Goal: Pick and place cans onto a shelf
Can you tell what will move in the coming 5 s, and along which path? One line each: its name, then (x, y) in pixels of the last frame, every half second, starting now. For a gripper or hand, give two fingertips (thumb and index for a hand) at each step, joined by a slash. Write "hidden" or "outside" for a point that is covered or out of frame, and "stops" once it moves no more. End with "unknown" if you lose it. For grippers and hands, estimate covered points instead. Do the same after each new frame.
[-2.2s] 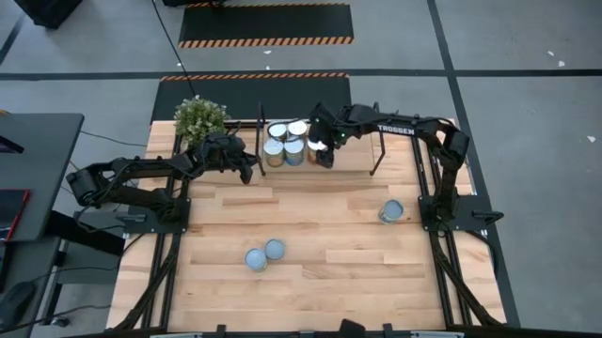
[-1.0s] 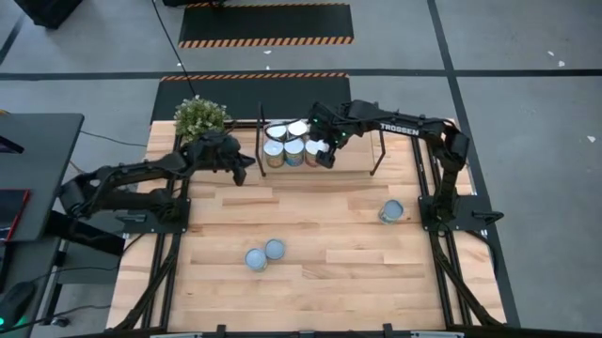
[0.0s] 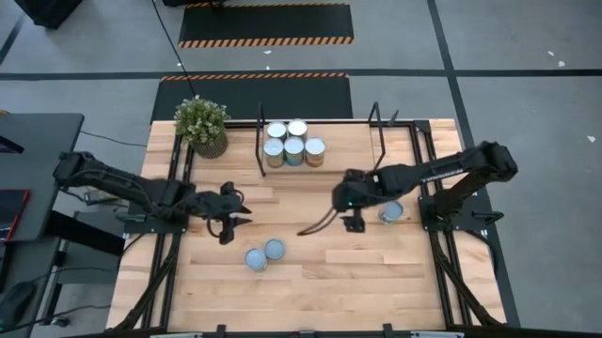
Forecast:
pale green can: (391, 212) (391, 212) (394, 212) (398, 211) hidden (335, 150) (332, 134) (339, 137) (338, 138) (332, 137) (325, 136)
hand on the right: outside outside outside outside outside outside (375, 335)/(390, 316) (387, 335)/(402, 318) (390, 333)/(403, 314) (389, 330)/(395, 306) (388, 327)/(388, 298)
robot's right gripper: (340, 217)/(340, 192) (371, 212)/(378, 191) (384, 217)/(391, 196) (395, 223)/(403, 204) (367, 205)/(371, 190) (343, 157)/(345, 141) (344, 152)/(346, 135) (346, 145)/(349, 125) (355, 141)/(360, 121) (343, 133)/(347, 112) (336, 131)/(341, 112)

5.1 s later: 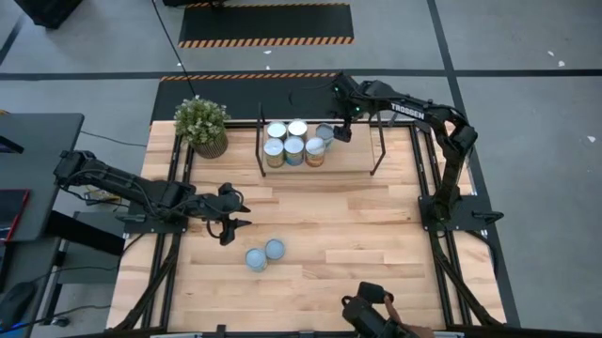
green label can: (256, 260) (256, 260) (256, 260) (256, 260) (256, 260) (258, 261) (276, 261) (299, 255) hidden hidden hidden
short blue can: (275, 250) (275, 250) (275, 250) (275, 250) (275, 250) (276, 249) (283, 244) stops
hand on the right: (388, 327)/(387, 297) (388, 326)/(382, 298) (387, 330)/(397, 307) outside outside outside outside outside outside outside outside
robot's left gripper: (250, 212)/(251, 223) (250, 212)/(251, 223) (247, 213)/(248, 224) (230, 240)/(230, 249) (234, 258)/(233, 269) (240, 265)/(239, 277) (264, 263)/(264, 271) (288, 250)/(288, 257) (292, 249)/(292, 256) (297, 248)/(298, 255) (292, 249)/(292, 256)
robot's right gripper: (334, 132)/(339, 114) (330, 131)/(335, 113) (339, 134)/(346, 116) (332, 170)/(338, 149) (315, 217)/(318, 194) (300, 254)/(302, 229) (299, 266)/(300, 240) (303, 271)/(300, 244) (319, 263)/(316, 236) (306, 265)/(303, 240) (317, 246)/(315, 227)

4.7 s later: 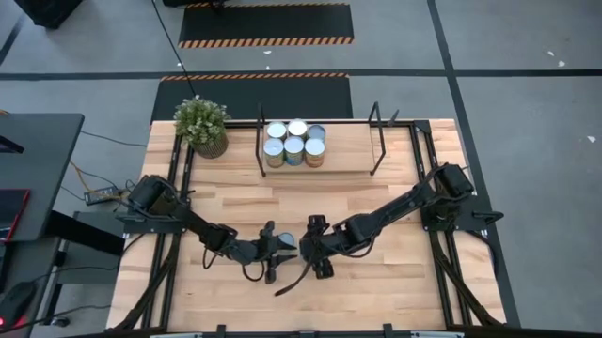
short blue can: (285, 242) (285, 242) (285, 242) (285, 242) (285, 242) (285, 242) (285, 242) (285, 242) (290, 242) (295, 242) (302, 240)
robot's left gripper: (296, 249)/(297, 256) (287, 244)/(287, 252) (270, 227)/(270, 233) (266, 215)/(267, 222) (266, 215)/(267, 222) (266, 228)/(265, 234) (265, 232)/(264, 246) (268, 236)/(268, 248) (279, 239)/(280, 249) (286, 238)/(287, 247) (287, 241)/(287, 251)
robot's right gripper: (307, 261)/(304, 239) (322, 226)/(322, 206) (329, 180)/(333, 162) (330, 161)/(334, 144) (327, 161)/(332, 142) (328, 158)/(334, 135) (313, 190)/(316, 165) (301, 238)/(300, 212) (295, 252)/(294, 228) (297, 254)/(295, 231) (306, 245)/(305, 227)

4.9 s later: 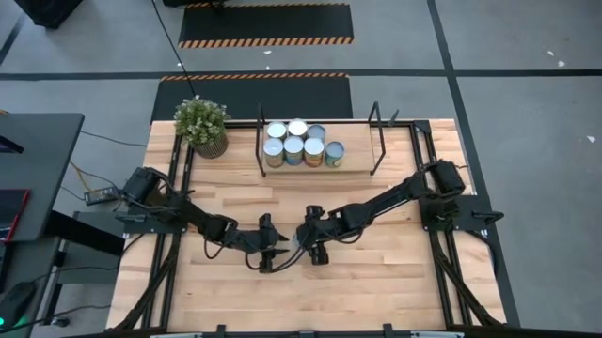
short blue can: (302, 240) hidden hidden hidden hidden (355, 161) stops
robot's left gripper: (288, 241)/(288, 251) (285, 246)/(285, 256) (286, 244)/(286, 253) (285, 246)/(285, 256) (285, 244)/(285, 254) (263, 227)/(261, 235) (249, 205)/(249, 213) (242, 189)/(242, 192) (242, 189)/(242, 190) (227, 179)/(227, 179) (231, 205)/(231, 205)
robot's right gripper: (303, 249)/(301, 231) (334, 207)/(337, 188) (351, 177)/(355, 159) (351, 166)/(357, 149) (352, 166)/(358, 147) (350, 173)/(358, 153) (354, 188)/(360, 168) (363, 189)/(368, 170) (370, 190)/(373, 171) (374, 188)/(376, 170) (374, 186)/(377, 170)

